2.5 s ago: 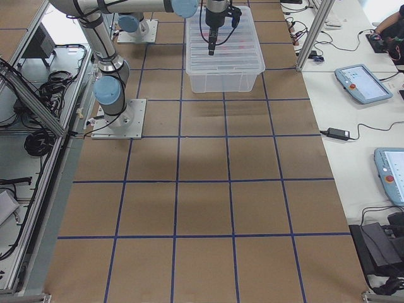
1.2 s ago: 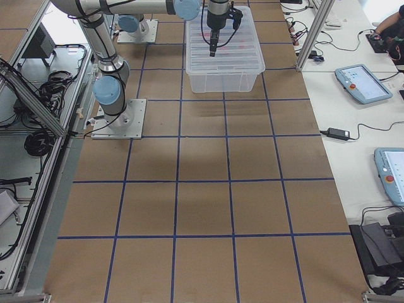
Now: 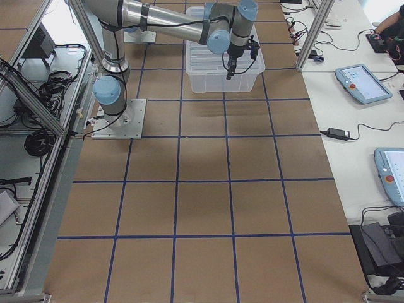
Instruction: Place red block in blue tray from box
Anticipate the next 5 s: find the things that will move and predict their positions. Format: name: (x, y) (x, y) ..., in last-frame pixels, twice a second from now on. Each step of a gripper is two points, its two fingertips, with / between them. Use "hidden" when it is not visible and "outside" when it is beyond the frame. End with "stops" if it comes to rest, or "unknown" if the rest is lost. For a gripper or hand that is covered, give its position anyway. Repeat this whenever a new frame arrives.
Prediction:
clear plastic box lid: (223, 40) (224, 40) (224, 41) (224, 43) (225, 48) (225, 52) (225, 56) (225, 61) (225, 65) stops
robot's right gripper: (229, 65)/(228, 78) (229, 69)/(228, 81) (230, 71)/(230, 83) (234, 74)/(233, 87) (236, 79)/(236, 92) (237, 85)/(238, 98) (237, 90)/(239, 103) (236, 97)/(240, 111) stops

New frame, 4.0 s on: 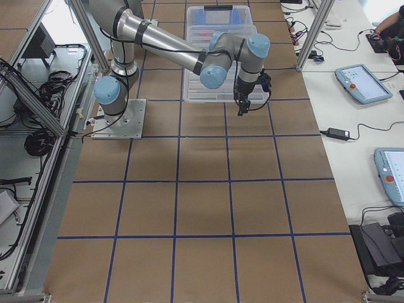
robot's left gripper: outside outside outside outside/(220, 5) (218, 12)/(218, 20) (220, 18)/(220, 26) (216, 24)/(216, 32) (217, 29)/(217, 37) (218, 33)/(217, 41) (216, 37)/(215, 42) (219, 34)/(219, 37)
robot's right gripper: (236, 100)/(240, 115) (236, 101)/(240, 115) (236, 99)/(240, 114) (236, 96)/(240, 111) (233, 85)/(234, 99) (229, 78)/(231, 92) (227, 79)/(229, 93) stops

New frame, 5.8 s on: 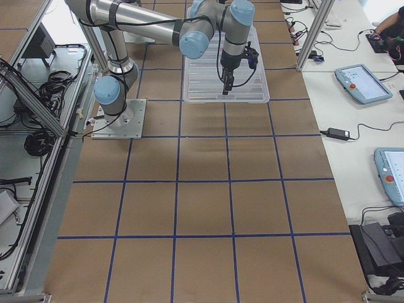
clear plastic box lid: (225, 65) (225, 65) (225, 65) (225, 65) (225, 65) (225, 65) (225, 60) (225, 55) (225, 49) (225, 44) (224, 40)
robot's left gripper: (220, 19)/(220, 22) outside/(220, 3) outside/(217, 1) (216, 11)/(216, 13) (218, 11)/(217, 15) outside outside outside outside outside outside
robot's right gripper: (224, 79)/(225, 94) (224, 80)/(225, 94) (228, 87)/(228, 102) (232, 98)/(233, 112) (234, 104)/(235, 118) (231, 105)/(232, 119) (231, 102)/(232, 116) (232, 93)/(233, 107) (232, 85)/(232, 98) (231, 78)/(231, 90) (231, 75)/(230, 87)

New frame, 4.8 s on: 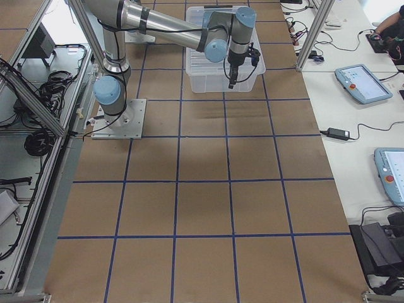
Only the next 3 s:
robot's right gripper: (231, 76)/(230, 88) (231, 73)/(230, 85) (233, 70)/(232, 83) (230, 57)/(229, 70) (215, 44)/(215, 57) (209, 41)/(209, 53) (209, 41)/(209, 54)

